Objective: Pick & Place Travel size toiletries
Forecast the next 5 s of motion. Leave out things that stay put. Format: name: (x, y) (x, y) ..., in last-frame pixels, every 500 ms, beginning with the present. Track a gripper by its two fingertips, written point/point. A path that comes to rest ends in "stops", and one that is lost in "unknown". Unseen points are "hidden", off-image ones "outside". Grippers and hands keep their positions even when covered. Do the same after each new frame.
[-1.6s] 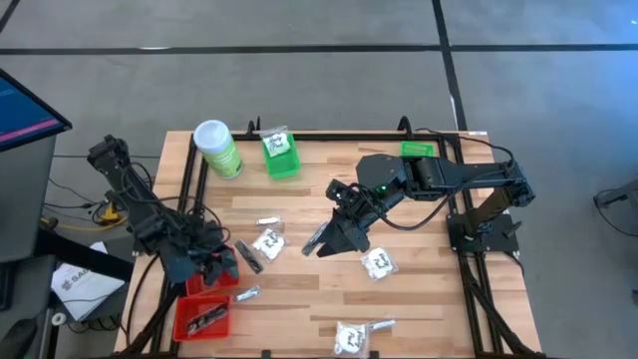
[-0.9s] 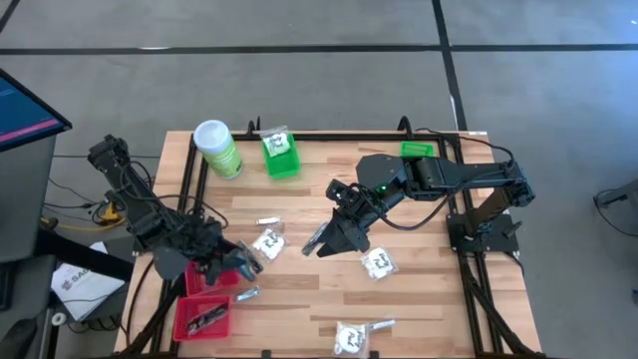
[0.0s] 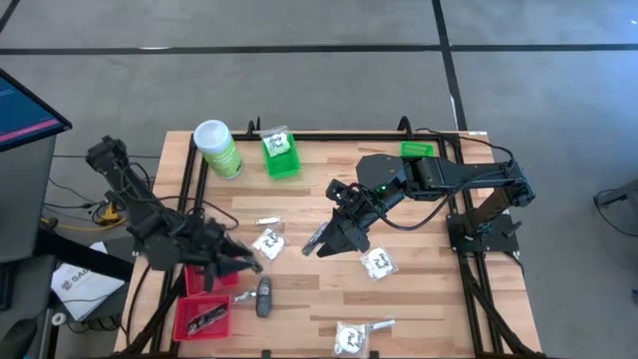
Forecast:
small dark gray bottle: (264, 297) (264, 297) (264, 297) (264, 297) (264, 297) (264, 297) (264, 297) (264, 297) (261, 290) (258, 281) (245, 276)
robot's left gripper: (254, 254)/(253, 263) (264, 304)/(264, 304) (272, 303)/(272, 303) (261, 297)/(261, 297) (260, 297)/(260, 297) (257, 293)/(267, 297) (253, 299)/(268, 303) (256, 302)/(273, 306) (260, 300)/(273, 304) (266, 290)/(277, 297) (225, 258)/(234, 268)

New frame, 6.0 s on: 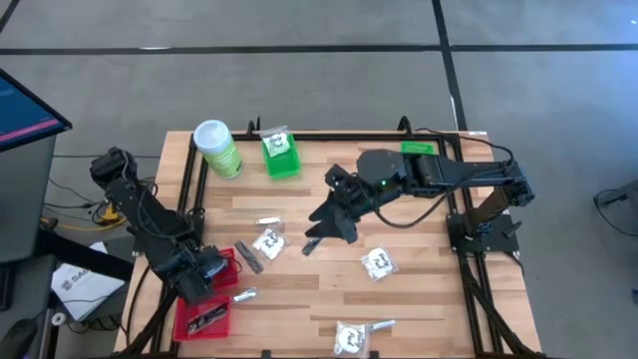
white vanity pack bag: (379, 263) (379, 263) (379, 263) (379, 263) (379, 263) (379, 263) (379, 263) (379, 263) (376, 261) (368, 258) (361, 257)
robot's left gripper: (201, 269)/(206, 282) (198, 268)/(207, 288) (198, 273)/(207, 288) (212, 269)/(216, 275) (252, 266)/(252, 266) (296, 254)/(296, 254) (298, 274)/(298, 274) (296, 284)/(296, 284) stops
robot's right gripper: (307, 234)/(309, 220) (309, 242)/(312, 226) (315, 248)/(316, 229) (333, 260)/(336, 244) (350, 254)/(350, 253) (343, 268)/(343, 268) (386, 265)/(386, 265) (395, 278)/(395, 278) (399, 276)/(399, 276) (381, 246)/(381, 246) (361, 244)/(361, 244)

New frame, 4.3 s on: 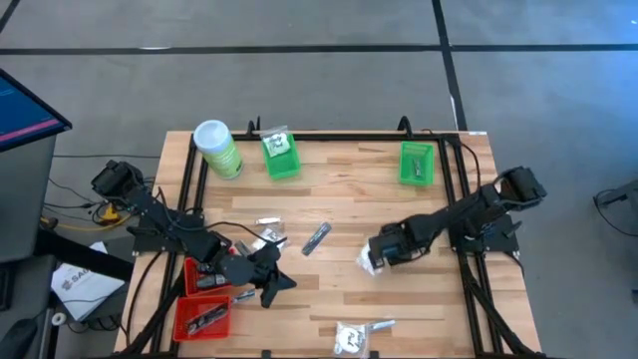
white vanity pack bag: (373, 258) (361, 257) (361, 257) (355, 260) (355, 260) (355, 260) (353, 261) (331, 249) (314, 227) stops
robot's left gripper: (296, 284)/(296, 285) (296, 285)/(296, 285) (295, 287)/(295, 288) (295, 288)/(295, 288) (295, 288)/(295, 288) (294, 290)/(294, 290) (292, 292)/(292, 293) (293, 265)/(293, 265) (293, 256)/(293, 257) (296, 236)/(297, 246) (300, 225)/(302, 236)
robot's right gripper: (392, 261)/(392, 261) (360, 240)/(360, 240) (373, 247)/(373, 247) (371, 256)/(377, 254) (360, 251)/(369, 248) (351, 256)/(364, 251) (353, 259)/(356, 257) (330, 244)/(330, 243) (314, 223)/(315, 223) stops

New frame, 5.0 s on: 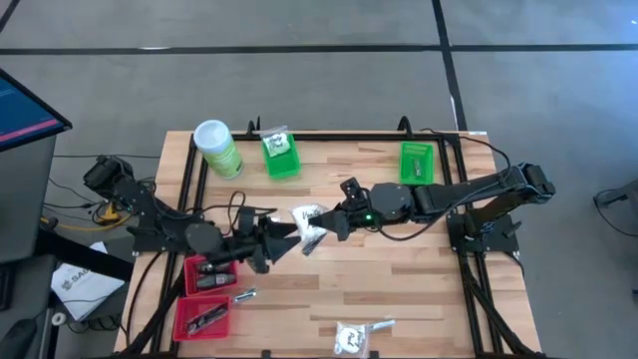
white vanity pack bag: (310, 224) (311, 222) (310, 221) (307, 229) (303, 250) (304, 258) (304, 260) (304, 243) (308, 242) (317, 258) (322, 272)
robot's left gripper: (300, 225)/(302, 236) (303, 224)/(303, 233) (303, 227)/(303, 228) (297, 235)/(297, 235) (292, 259)/(292, 259) (290, 269)/(290, 269) (293, 264)/(293, 264) (293, 250)/(293, 250) (294, 243)/(294, 243) (291, 254)/(290, 256) (298, 255)/(293, 263)
robot's right gripper: (310, 222)/(310, 222) (309, 220)/(309, 219) (308, 218)/(309, 217) (308, 228)/(309, 226) (315, 249)/(314, 244) (316, 248)/(316, 245) (320, 261)/(321, 258) (313, 254)/(316, 249) (313, 252)/(315, 248) (320, 262)/(320, 261) (341, 300)/(341, 300)

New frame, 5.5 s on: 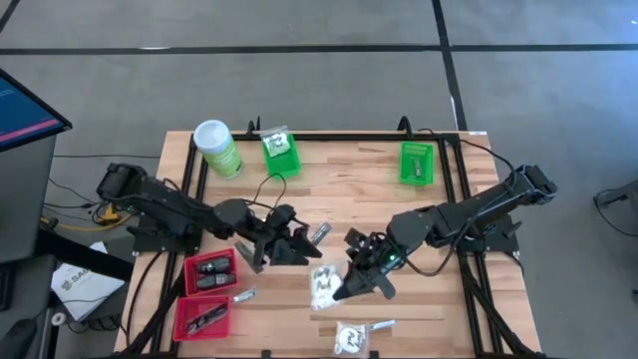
white vanity pack bag: (326, 286) (324, 289) (323, 298) (320, 303) (319, 302) (320, 301) (322, 300) (321, 296) stops
robot's left gripper: (320, 257)/(308, 263) (325, 268)/(308, 274) (316, 285)/(302, 290) (316, 284)/(306, 289) (310, 287)/(297, 291) (310, 287)/(297, 290) (313, 287)/(301, 292) (321, 275)/(310, 281) (317, 281)/(306, 287) (315, 283)/(307, 287) (312, 286)/(312, 286)
robot's right gripper: (334, 300)/(334, 300) (326, 303)/(326, 303) (324, 302)/(324, 302) (331, 315)/(331, 315) (332, 310)/(332, 310) (334, 310)/(334, 310) (332, 305)/(332, 305) (329, 303)/(329, 303) (329, 299)/(329, 299) stops

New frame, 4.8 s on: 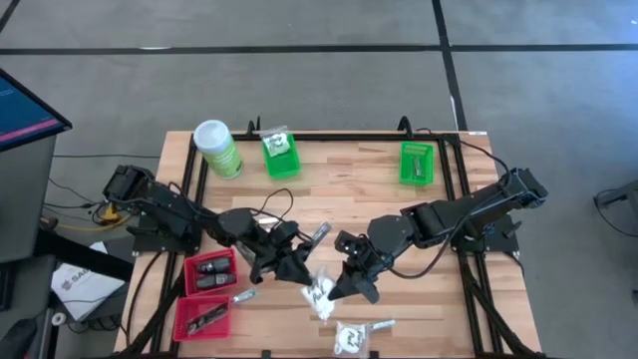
white vanity pack bag: (321, 295) (312, 291) (301, 215) (287, 170) (280, 154) (278, 145) stops
robot's left gripper: (312, 285)/(311, 285) (312, 282)/(312, 282) (291, 210)/(291, 210) (284, 169)/(284, 169) (281, 152)/(281, 152) (275, 149)/(275, 149) (279, 133)/(279, 134) (278, 132)/(280, 136) (282, 124)/(287, 131) (310, 173)/(313, 177) (309, 239)/(309, 239)
robot's right gripper: (328, 296)/(328, 296) (328, 301)/(326, 297) (327, 281)/(320, 270) (333, 252)/(328, 237) (351, 176)/(345, 161) (333, 172)/(329, 158) (329, 168)/(327, 155) (330, 164)/(328, 151) (331, 166)/(330, 153) (346, 190)/(348, 178) (342, 221)/(347, 207)

